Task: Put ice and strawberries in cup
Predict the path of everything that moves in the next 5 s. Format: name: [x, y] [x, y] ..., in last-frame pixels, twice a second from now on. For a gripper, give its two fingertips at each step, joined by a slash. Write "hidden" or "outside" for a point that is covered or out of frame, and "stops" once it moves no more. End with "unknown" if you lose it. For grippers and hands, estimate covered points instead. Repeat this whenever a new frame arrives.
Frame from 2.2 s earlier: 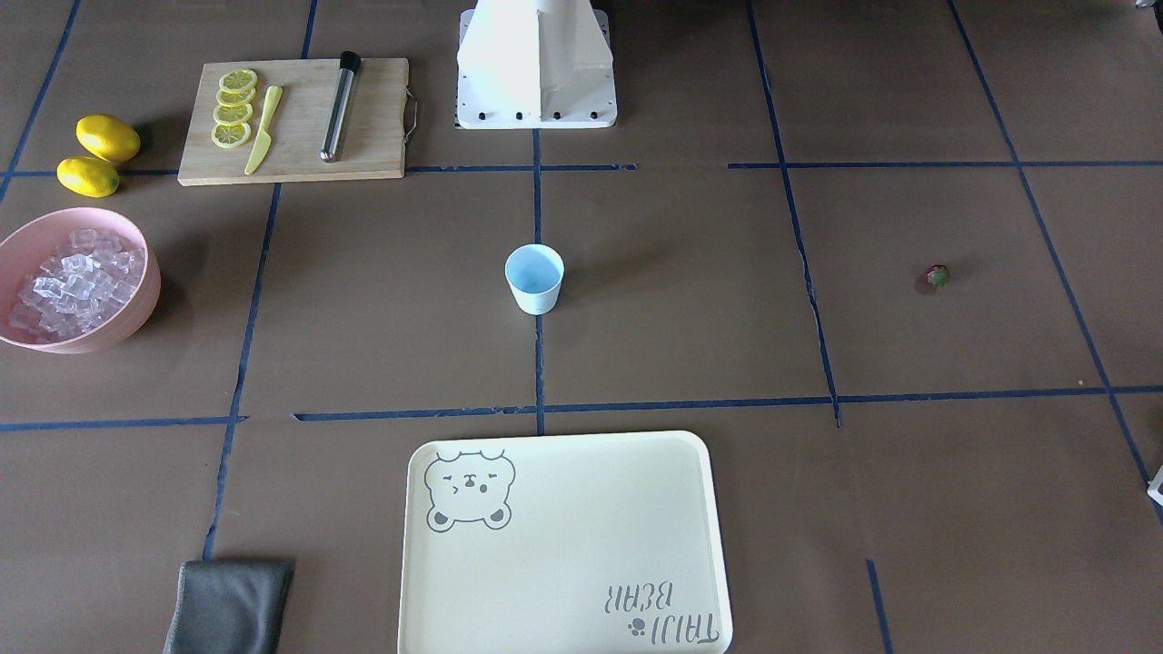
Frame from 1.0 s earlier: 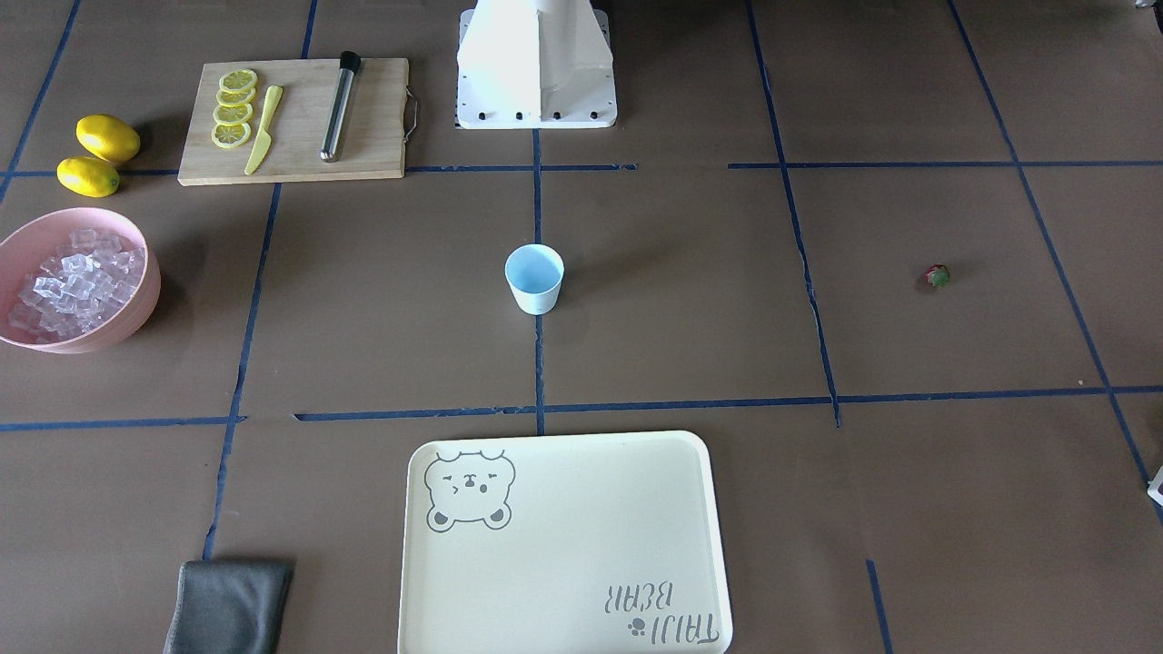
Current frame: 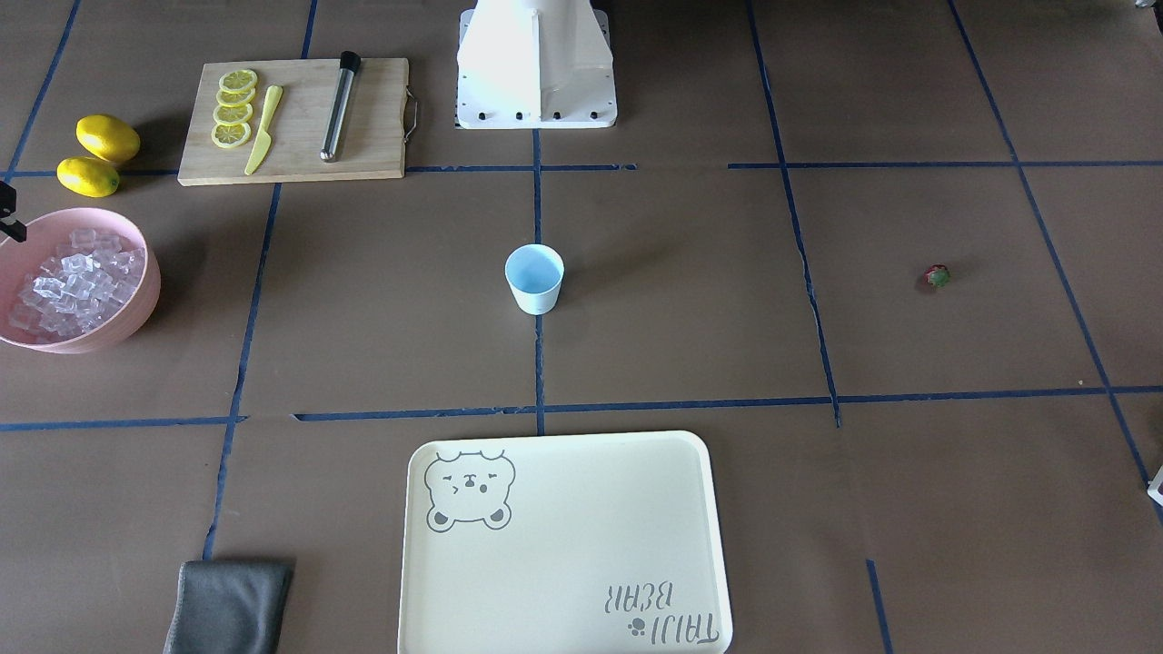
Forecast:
clear ice cube: [76, 265] [76, 265] [76, 265] [76, 265] [76, 265] [74, 264] [49, 248] [41, 230] [164, 225] [301, 232] [443, 244]
robot's right gripper: [24, 237]/outside [75, 251]/[0, 267] [103, 245]/[35, 260] [104, 251]/[40, 264] [104, 254]/[48, 266] [89, 260]/[69, 265] [52, 252]/[30, 257] [62, 226]/[38, 231] [174, 222]/[149, 230] [372, 210]/[349, 215] [524, 242]/[502, 244]

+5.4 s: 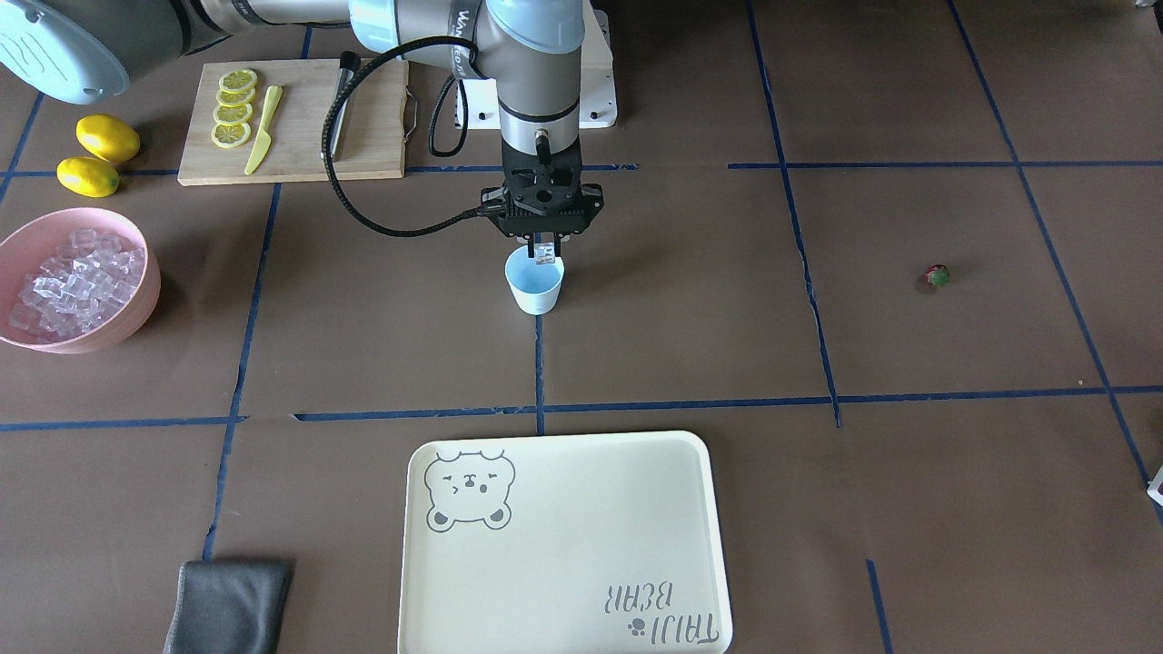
robot's right gripper: [554, 252]/[533, 253] [547, 257]/[527, 258] [554, 253]/[510, 255] [566, 246]/[499, 250] [546, 248]/[476, 253] [409, 238]/[329, 252] [254, 234]/[168, 258] [127, 222]/[42, 252] [78, 208]/[1, 247] [57, 217]/outside [55, 240]/outside

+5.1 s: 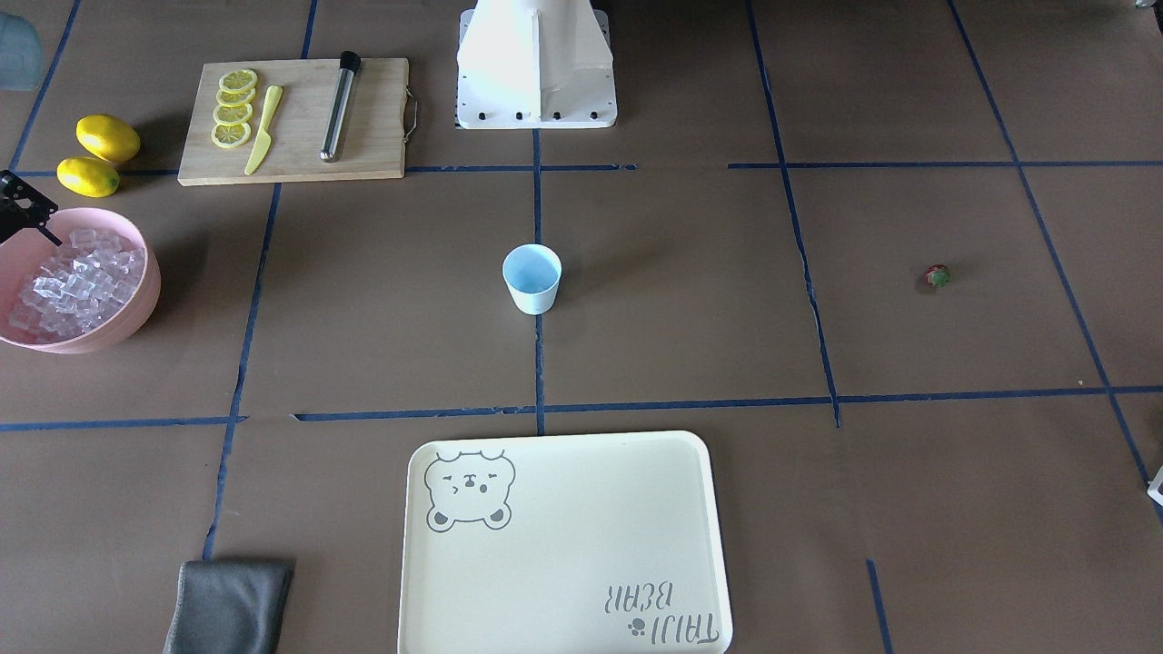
clear ice cube: [49, 287] [49, 287] [49, 287] [49, 287] [49, 287] hidden hidden [114, 251] [233, 230] [414, 206] [512, 228]
robot's right gripper: [54, 243]/outside [58, 259]/outside [66, 265]/[12, 306] [72, 267]/[23, 306] [61, 283]/[47, 295] [37, 280]/[22, 292] outside [57, 261]/[34, 267] [283, 228]/[264, 233] [434, 203]/[416, 207] [530, 234]/[512, 236]

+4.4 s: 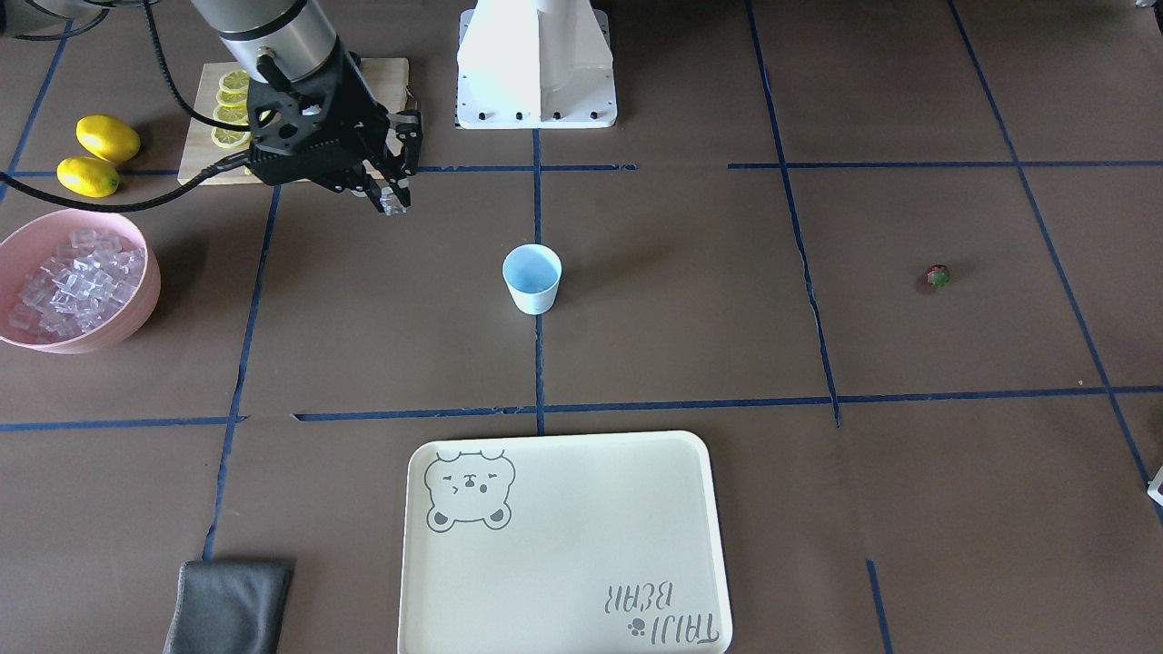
clear ice cube: [391, 202] [500, 223] [518, 247] [526, 271] [531, 285] stops
robot's left gripper: outside outside outside outside outside outside outside outside/[1161, 179] outside/[1160, 180] outside/[1157, 180] outside/[1151, 181]
robot's right gripper: [406, 203]/[388, 208] [516, 226]/[498, 228] [548, 248]/[532, 250] [545, 251]/[524, 253] [566, 245]/[499, 251] [536, 241]/[464, 251] [371, 228]/[290, 250] [167, 233]/[81, 267] [91, 246]/[12, 281] [78, 271]/[1, 301] [95, 269]/[20, 300]

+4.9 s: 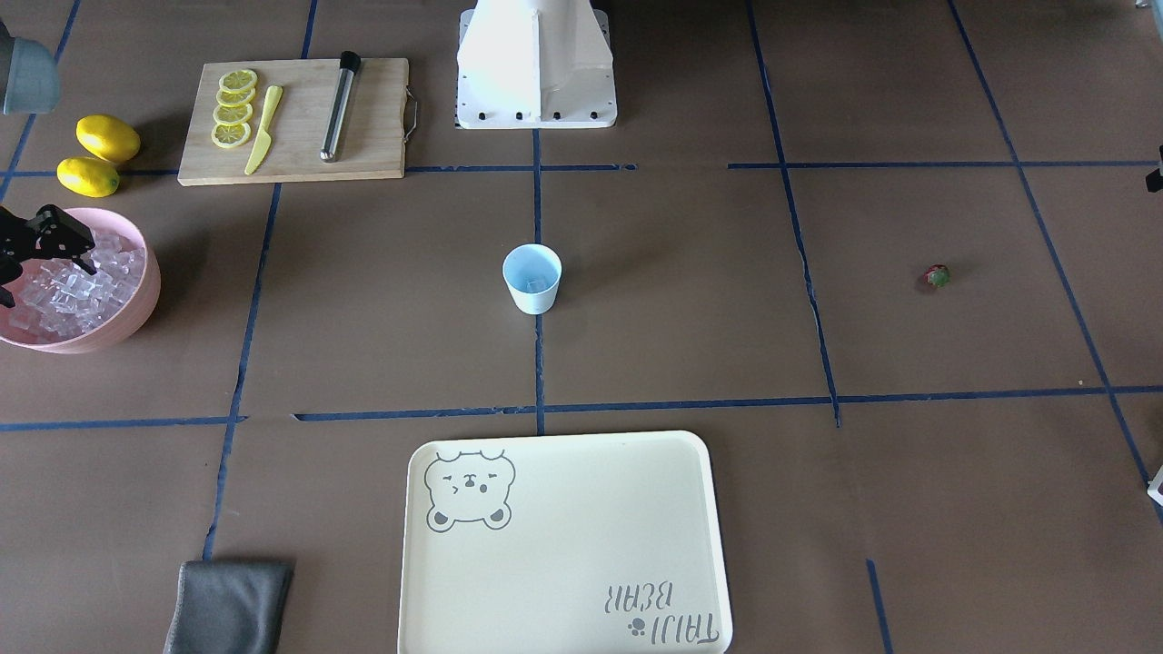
clear ice cube: [78, 287] [78, 287] [78, 287] [78, 287] [52, 288] [26, 290] [82, 282] [218, 266] [353, 249] [455, 249] [536, 254]
robot's right gripper: [91, 270]/[17, 300] [114, 266]/[43, 296] [112, 270]/[46, 297] [109, 275]/[51, 299] [98, 285]/[73, 295] [66, 287]/[38, 297] [20, 297]/outside [142, 297]/[112, 305] [367, 264]/[339, 267] [496, 234]/[469, 234] [551, 259]/[526, 259]

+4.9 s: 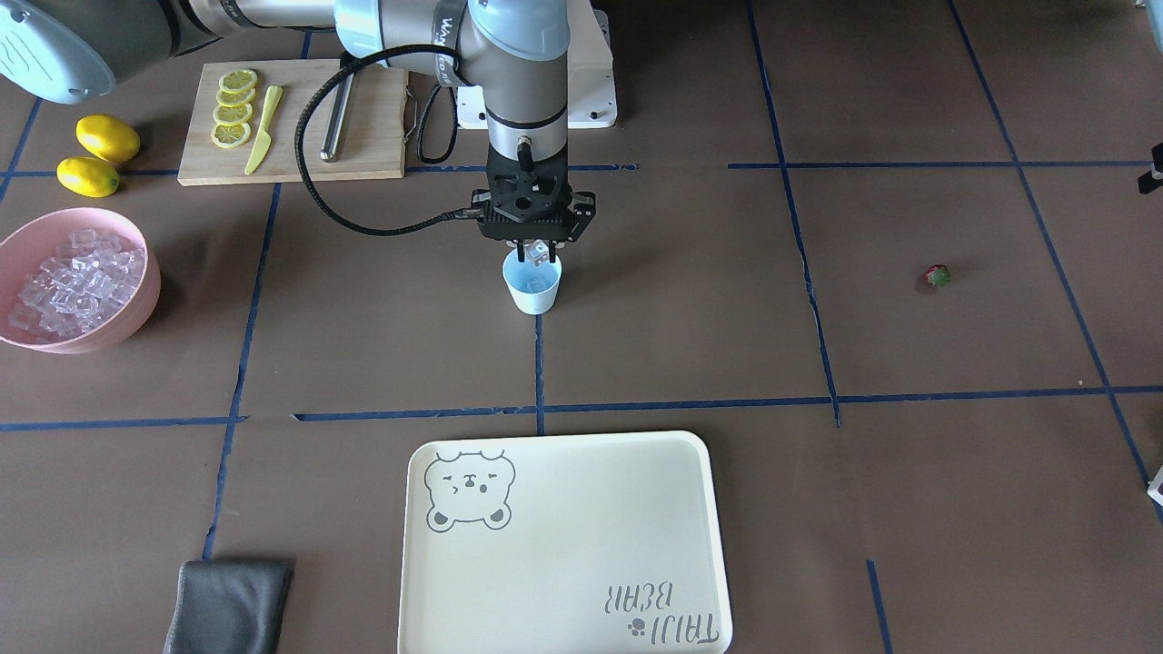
clear ice cube: [536, 253] [534, 265] [532, 276] stops
robot's left gripper: outside/[1144, 183] outside/[1144, 182] outside/[1144, 183] outside/[1143, 183] outside/[1144, 184] outside/[1144, 185] outside/[1147, 192] outside/[1133, 193] outside/[1126, 183] [1117, 218]/[1046, 206] [1014, 238]/[950, 230]
robot's right gripper: [549, 257]/[524, 257] [550, 264]/[525, 264] [563, 260]/[515, 259] [563, 267]/[492, 267] [443, 316]/[363, 325] [162, 325]/[69, 352] outside outside stops

